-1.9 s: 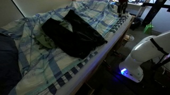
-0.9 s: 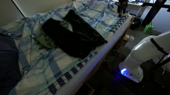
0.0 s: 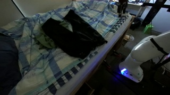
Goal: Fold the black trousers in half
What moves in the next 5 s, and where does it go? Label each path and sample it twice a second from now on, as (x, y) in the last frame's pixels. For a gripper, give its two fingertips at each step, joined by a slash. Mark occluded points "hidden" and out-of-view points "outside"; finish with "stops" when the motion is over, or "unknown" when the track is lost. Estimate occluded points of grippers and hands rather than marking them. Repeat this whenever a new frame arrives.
gripper: (123, 13)/(120, 17) (123, 11)/(119, 15) (122, 8)/(119, 12) (118, 9)/(115, 12) (105, 13)/(101, 15) (103, 15)/(99, 17) (95, 22)/(91, 22) (91, 22)/(86, 22) (89, 22)/(84, 22) (88, 22)/(84, 22) (88, 20)/(83, 21)

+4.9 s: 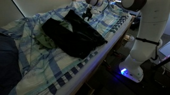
gripper: (88, 21)/(83, 21) (88, 20)/(83, 20) (87, 21)/(83, 21) (87, 22)/(83, 21) (85, 22)/(81, 21) (83, 23)/(80, 23) (82, 24)/(81, 23) (77, 20)/(77, 20) (73, 21)/(73, 21) (69, 21)/(69, 21) (65, 22)/(65, 22)

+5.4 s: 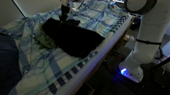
gripper: (62, 25)/(62, 25) (63, 23)/(63, 23) (61, 27)/(61, 27) (54, 32)/(54, 32) (50, 34)/(50, 34) (51, 32)/(49, 34) (51, 24)/(47, 28) (58, 18)/(52, 20) (69, 20)/(64, 22) (81, 23)/(76, 26) (84, 24)/(79, 26)

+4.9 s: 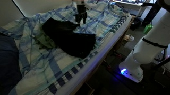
gripper: (84, 23)/(79, 26) (85, 24)/(80, 27) (91, 24)/(86, 27) (95, 29)/(90, 31) (96, 31)/(93, 34) (95, 34)/(94, 36) (95, 36)/(94, 38) (95, 35)/(94, 37) (95, 38)/(94, 39) (94, 38)/(94, 38) (91, 35)/(90, 35)

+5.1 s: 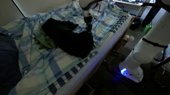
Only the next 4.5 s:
gripper: (90, 34)/(90, 35) (86, 35)/(86, 36) (84, 40)/(84, 41) (84, 40)/(83, 41) (83, 41)/(83, 41) (82, 49)/(82, 49) (82, 56)/(82, 57) (83, 57)/(83, 58) (84, 55)/(85, 61) (82, 50)/(84, 58)

